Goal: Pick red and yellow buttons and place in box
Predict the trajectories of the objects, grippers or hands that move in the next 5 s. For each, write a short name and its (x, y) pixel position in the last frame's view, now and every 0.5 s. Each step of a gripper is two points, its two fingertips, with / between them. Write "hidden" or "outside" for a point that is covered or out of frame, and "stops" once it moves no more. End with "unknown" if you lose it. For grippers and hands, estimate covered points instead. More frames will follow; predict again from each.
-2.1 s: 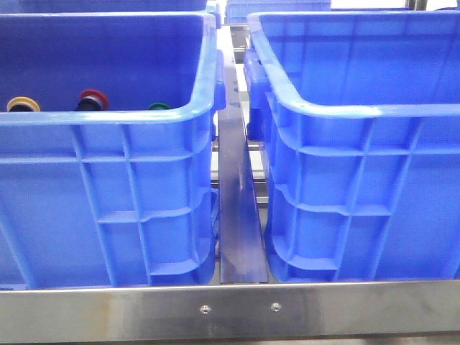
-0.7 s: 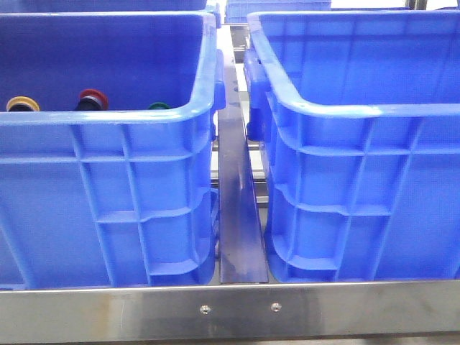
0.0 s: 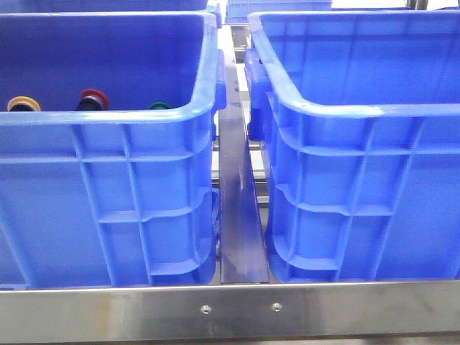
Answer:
red push button: (91, 103) (91, 103) (91, 103) (89, 99) (77, 78) (65, 57) (63, 30) (126, 13) (196, 4) (210, 2) (210, 2)
left gripper: outside (6, 43)/(57, 46) (32, 98)/(96, 104) (45, 108)/(102, 113) (42, 97)/(87, 97) (39, 86)/(71, 82) (41, 70)/(63, 61) (106, 43)/(124, 36) (182, 18)/(196, 14) (197, 13)/(211, 10) (197, 13)/(211, 10)

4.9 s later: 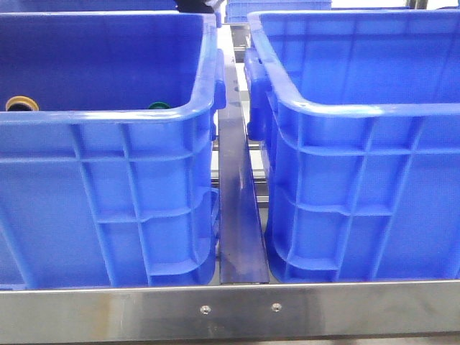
red push button: (210, 2) (210, 2) (211, 4) (215, 6) (223, 11) (272, 6) (317, 20) (341, 52) (366, 84) (376, 97) (377, 98)
left gripper: (197, 13)/(211, 10) (197, 14)/(211, 11) (199, 17)/(210, 12) (203, 24)/(213, 16) (211, 36)/(222, 25) outside outside outside outside outside outside
right gripper: outside outside outside (399, 0)/(406, 14) (382, 0)/(389, 22) outside outside outside (358, 87)/(379, 88) (350, 87)/(382, 88) (338, 87)/(386, 90)

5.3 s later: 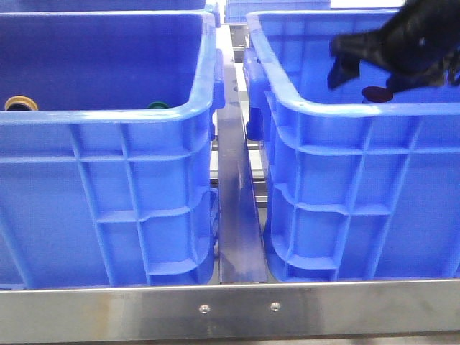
yellow push button: (22, 107) (22, 107) (22, 107) (22, 107) (22, 107) (22, 107) (22, 107) (22, 107) (29, 83) (26, 44) hidden
left gripper: outside outside outside outside outside outside (0, 105)/(40, 107) (0, 129)/(42, 131) (6, 109)/(28, 106) (4, 78)/(24, 72) outside

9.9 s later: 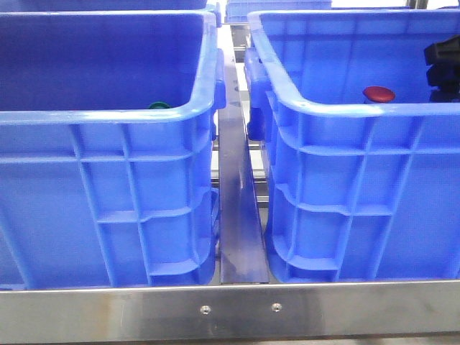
right gripper: (430, 84)/(450, 88) (428, 98)/(448, 102) (429, 102)/(455, 106) (428, 101)/(459, 106) outside outside outside outside outside outside outside

